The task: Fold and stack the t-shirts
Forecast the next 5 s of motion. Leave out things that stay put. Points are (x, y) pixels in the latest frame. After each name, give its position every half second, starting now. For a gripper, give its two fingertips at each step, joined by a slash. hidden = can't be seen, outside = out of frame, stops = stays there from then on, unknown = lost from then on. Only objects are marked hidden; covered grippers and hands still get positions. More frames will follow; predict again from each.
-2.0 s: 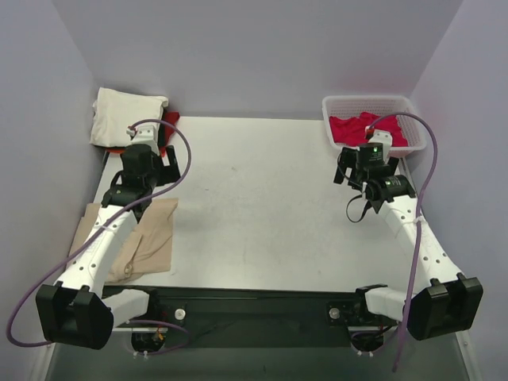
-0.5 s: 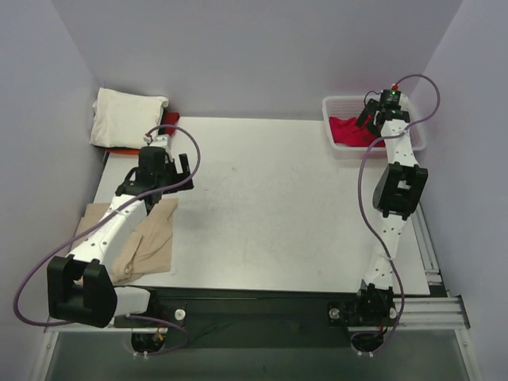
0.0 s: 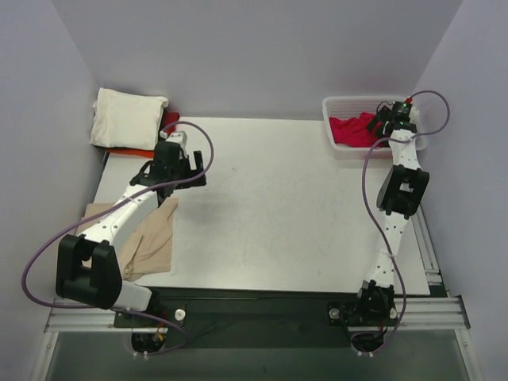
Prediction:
red t-shirt: (367, 131) (366, 130) (363, 121) (355, 101) (330, 90) (287, 123) (259, 182) (290, 207) (291, 210) (291, 210) (283, 206)
robot's left gripper: (179, 179)/(205, 176) (182, 174)/(207, 172) (184, 174)/(210, 172) (183, 177)/(208, 175) (182, 175)/(208, 173) (179, 176)/(205, 172) (190, 181)/(214, 176) (199, 188)/(220, 182) (220, 197)/(239, 194) (234, 193)/(247, 193) (234, 195)/(234, 195)
robot's right gripper: (371, 131)/(387, 145) (381, 136)/(381, 136) (369, 120)/(370, 120) (367, 78)/(368, 79) (337, 52)/(338, 52) (281, 93)/(282, 93) (267, 143)/(268, 143) (308, 191)/(310, 191) (301, 196)/(302, 196) (303, 198)/(304, 198) (306, 198)/(308, 198)

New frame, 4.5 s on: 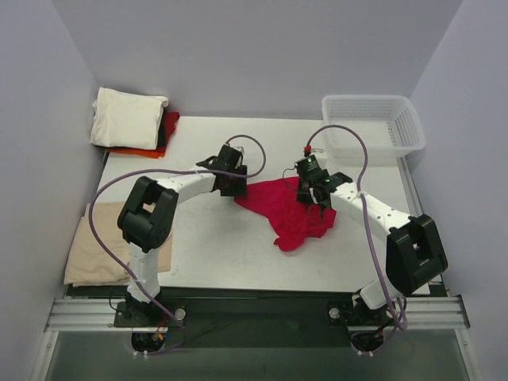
red t-shirt: (291, 210) (283, 206) (274, 201) (265, 192) (258, 172) (247, 180) (246, 203) (244, 190) (232, 182) stops
robot's left gripper: (235, 194)/(246, 194) (232, 194)/(232, 194) (192, 160)/(192, 160) (174, 161)/(174, 161) (151, 122)/(151, 122) (127, 104)/(127, 104) (164, 159)/(164, 159) (162, 138)/(163, 138) (167, 141)/(167, 141) stops
robot's right gripper: (303, 198)/(304, 199) (307, 197)/(308, 198) (309, 181)/(310, 182) (314, 181)/(315, 181) (322, 148)/(324, 148) (316, 169)/(317, 169) (304, 199)/(305, 200) (298, 157)/(317, 162) (313, 191)/(324, 193) (302, 208)/(313, 209) (305, 207)/(310, 207)

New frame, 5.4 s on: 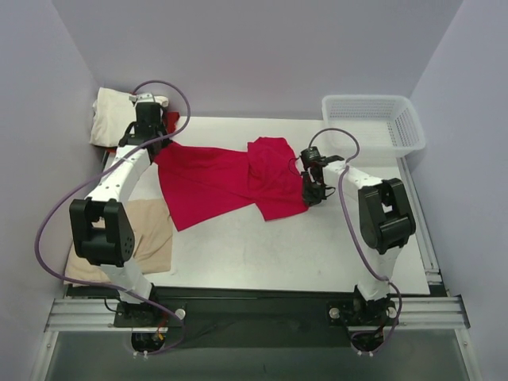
red t-shirt: (229, 180) (242, 183) (257, 190) (260, 191) (269, 194) (275, 196) (275, 196) (275, 196) (275, 196) (275, 196) (270, 194)
robot's left gripper: (160, 139)/(160, 139) (163, 146)/(163, 146) (176, 194)/(176, 194) (162, 202)/(174, 197) (161, 200)/(174, 194) (178, 210)/(193, 207) (179, 221)/(192, 219) (178, 220)/(190, 218) (178, 217)/(189, 214) (186, 211)/(186, 211) (183, 193)/(183, 193)
robot's right gripper: (309, 206)/(310, 206) (342, 182)/(342, 182) (351, 209)/(351, 209) (351, 209)/(352, 209) (367, 207)/(367, 207) (369, 208)/(369, 209) (367, 208)/(367, 208) (366, 207)/(366, 208) (364, 208)/(365, 208) (364, 208)/(364, 209) (367, 197)/(368, 197)

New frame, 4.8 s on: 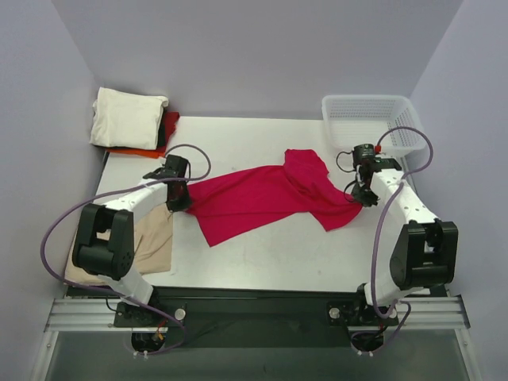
red t-shirt: (275, 196) (260, 189) (257, 169) (287, 167) (294, 160) (278, 143) (265, 127) (268, 137) (265, 183) (260, 207) (259, 195)
robot's left gripper: (184, 209)/(184, 209) (173, 162)/(173, 162) (152, 110)/(152, 110) (120, 73)/(120, 73) (76, 87)/(76, 87) (136, 79)/(136, 79) (114, 59)/(114, 59) (70, 57)/(70, 57) (111, 74)/(111, 74) (160, 162)/(160, 162) (165, 135)/(165, 135)
robot's right gripper: (365, 206)/(365, 206) (376, 173)/(376, 174) (400, 113)/(400, 114) (424, 106)/(424, 106) (467, 117)/(467, 117) (385, 74)/(386, 74) (409, 64)/(410, 64) (464, 91)/(464, 91) (413, 49)/(414, 49) (325, 125)/(325, 125) (326, 110)/(326, 110)

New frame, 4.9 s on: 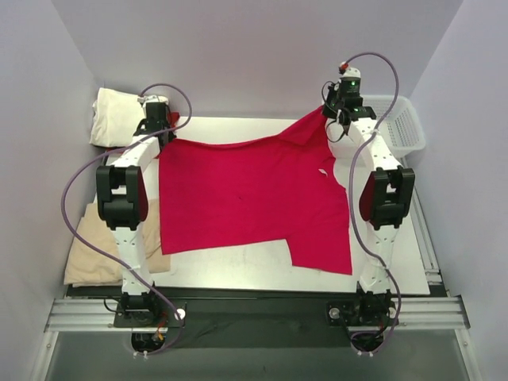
red t-shirt: (259, 194) (258, 197) (258, 199) (259, 205) stops
robot's left gripper: (165, 136)/(165, 136) (162, 140)/(162, 140) (155, 145)/(155, 145) (152, 160)/(152, 160) (158, 176)/(158, 176) (152, 186)/(164, 181) (145, 181)/(164, 172) (164, 177)/(183, 169) (165, 177)/(183, 169) (166, 165)/(184, 158) (165, 169)/(183, 161)
robot's right gripper: (325, 110)/(326, 110) (328, 127)/(329, 127) (340, 130)/(340, 130) (347, 155)/(347, 155) (346, 171)/(347, 171) (345, 181)/(349, 183) (334, 176)/(344, 180) (309, 179)/(318, 181) (307, 194)/(316, 197) (306, 193)/(314, 196) (309, 203)/(316, 205)

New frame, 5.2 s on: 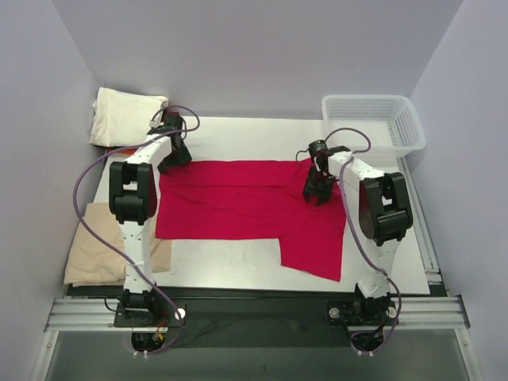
robot's left gripper: (165, 172)/(183, 164) (171, 163)/(191, 157) (170, 176)/(190, 169) (173, 172)/(193, 166) (175, 166)/(195, 159) (176, 160)/(196, 153) (178, 167)/(198, 160) stops
robot's right gripper: (309, 203)/(316, 206) (300, 200)/(309, 201) (302, 200)/(310, 200) (301, 198)/(309, 199) (301, 196)/(309, 196) (299, 199)/(306, 199) (300, 204)/(306, 203) (305, 202)/(309, 202) (310, 200)/(310, 200) (315, 181)/(315, 181) (319, 174)/(321, 174)

